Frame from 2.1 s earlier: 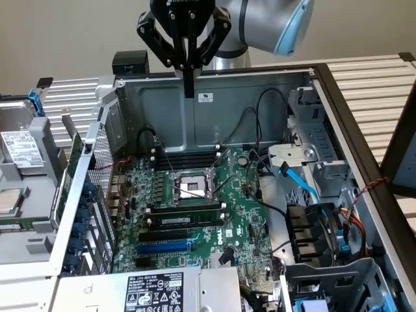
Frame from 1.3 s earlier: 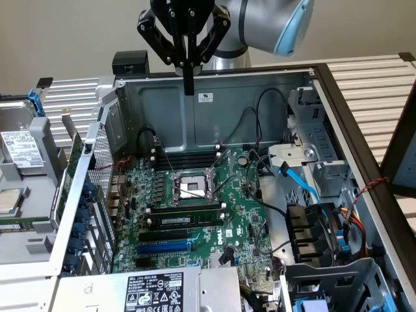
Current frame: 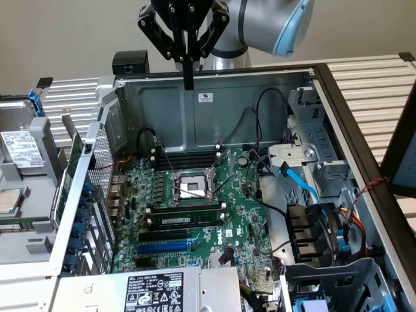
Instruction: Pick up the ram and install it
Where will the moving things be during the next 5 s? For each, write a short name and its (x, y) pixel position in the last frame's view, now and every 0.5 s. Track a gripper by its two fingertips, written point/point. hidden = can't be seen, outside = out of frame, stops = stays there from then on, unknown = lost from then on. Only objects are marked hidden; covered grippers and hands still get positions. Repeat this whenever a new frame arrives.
green RAM stick: (186, 220) (186, 220) (186, 220) (186, 220) (186, 220) (186, 220) (186, 220) (186, 220) (186, 220) (143, 227) (100, 233)
black two-finger gripper: (187, 89)/(191, 89) (186, 83)/(191, 83) (186, 76)/(190, 76) (186, 74)/(190, 74) (187, 87)/(191, 87) (187, 102)/(192, 102) (187, 103)/(192, 103) (187, 103)/(192, 103) (187, 103)/(192, 103) (187, 100)/(192, 100) (187, 97)/(192, 97)

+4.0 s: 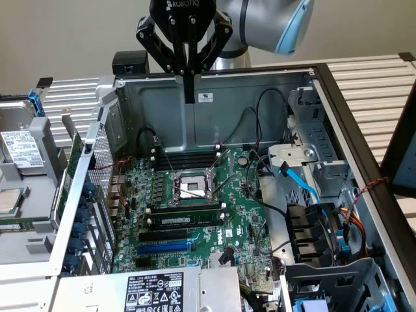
green RAM stick: (186, 220) (143, 227) (100, 233) (57, 240) (14, 246) stops
black two-finger gripper: (187, 103)/(192, 103) (187, 100)/(192, 100) (187, 97)/(192, 97) (187, 94)/(192, 94) (187, 92)/(192, 92) (187, 92)/(191, 92) (187, 92)/(191, 92) (182, 91)/(187, 91) (177, 91)/(182, 91) (170, 91)/(175, 91) (160, 92)/(165, 92)

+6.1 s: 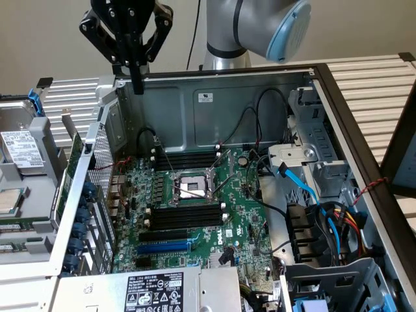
black two-finger gripper: (136, 94)/(142, 94) (123, 94)/(129, 94) (111, 95)/(116, 95) (98, 96)/(103, 95) (84, 97)/(89, 96) (70, 97)/(75, 97) (56, 98)/(61, 97) (43, 99)/(49, 98) (31, 99)/(36, 99) (18, 100)/(23, 99) outside

